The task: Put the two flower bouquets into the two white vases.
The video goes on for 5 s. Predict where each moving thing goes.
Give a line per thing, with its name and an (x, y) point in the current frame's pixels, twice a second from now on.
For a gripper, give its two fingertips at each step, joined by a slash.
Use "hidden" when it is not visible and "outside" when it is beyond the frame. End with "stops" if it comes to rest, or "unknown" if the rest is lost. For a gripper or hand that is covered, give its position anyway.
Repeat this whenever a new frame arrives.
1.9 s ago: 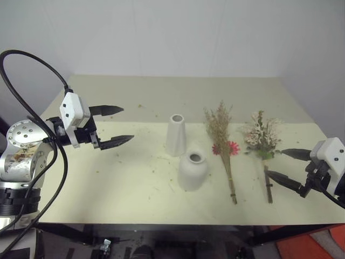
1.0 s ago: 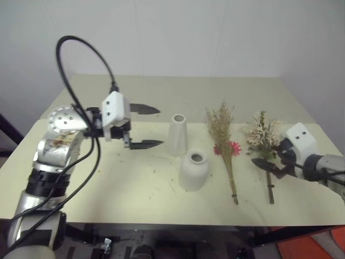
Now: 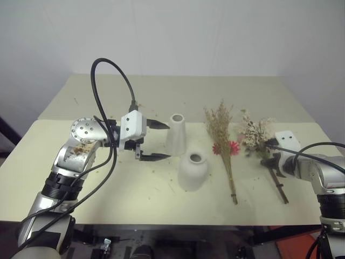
pink rose bouquet: (262, 147) (305, 33) (245, 26) (201, 23) (181, 26) (178, 31) (179, 36) (179, 40) (186, 46) (199, 55) (204, 72)
left gripper: (170, 128)/(171, 156) (164, 113)/(168, 142) (141, 120)/(149, 144) (137, 126)/(146, 149) stops
right gripper: (265, 144)/(261, 162) (291, 63)/(288, 66) (229, 50)/(225, 52) (189, 46)/(186, 47) (173, 57)/(170, 59) (171, 64)/(168, 66) (171, 72)/(168, 74) (172, 79)/(169, 82) (173, 85)/(169, 90) (175, 93)/(170, 104) (176, 100)/(169, 117)

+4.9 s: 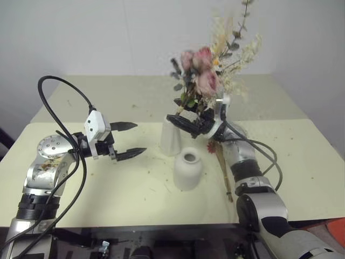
pink rose bouquet: (206, 71) (197, 77) (189, 83) stops
dried grass bouquet with red flowers: (219, 144) (219, 144) (219, 144) (219, 144) (220, 144) (218, 144) (261, 108) (320, 47) (267, 51) (233, 56) (236, 62)
left gripper: (138, 125)/(147, 148) (138, 126)/(147, 149) (140, 126)/(148, 150) (150, 131)/(153, 160) (151, 133)/(153, 162) (152, 135)/(154, 164) (153, 134)/(156, 163) (154, 133)/(157, 161) (153, 133)/(156, 161) (153, 131)/(155, 160) (154, 128)/(157, 157)
right gripper: (174, 100)/(167, 117) (187, 100)/(179, 118) (206, 103)/(197, 122) (244, 127)/(229, 141) (229, 141)/(220, 158) (222, 150)/(219, 170) (257, 124)/(255, 138) (296, 69)/(293, 71) (237, 95)/(233, 97) (197, 114)/(194, 116) (193, 121)/(190, 124)

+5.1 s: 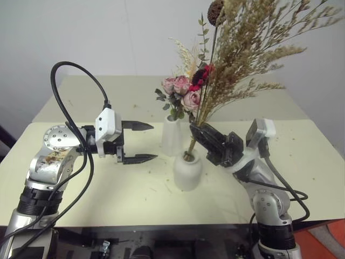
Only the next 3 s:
dried grass bouquet with red flowers: (237, 64) (258, 125) (259, 116) (250, 110) (188, 105) (191, 110) (191, 110)
right gripper: (193, 122)/(190, 126) (190, 126)/(182, 145) (192, 121)/(185, 141) (192, 123)/(184, 145) (187, 136)/(174, 152) (205, 137)/(196, 158) (243, 145)/(236, 166)

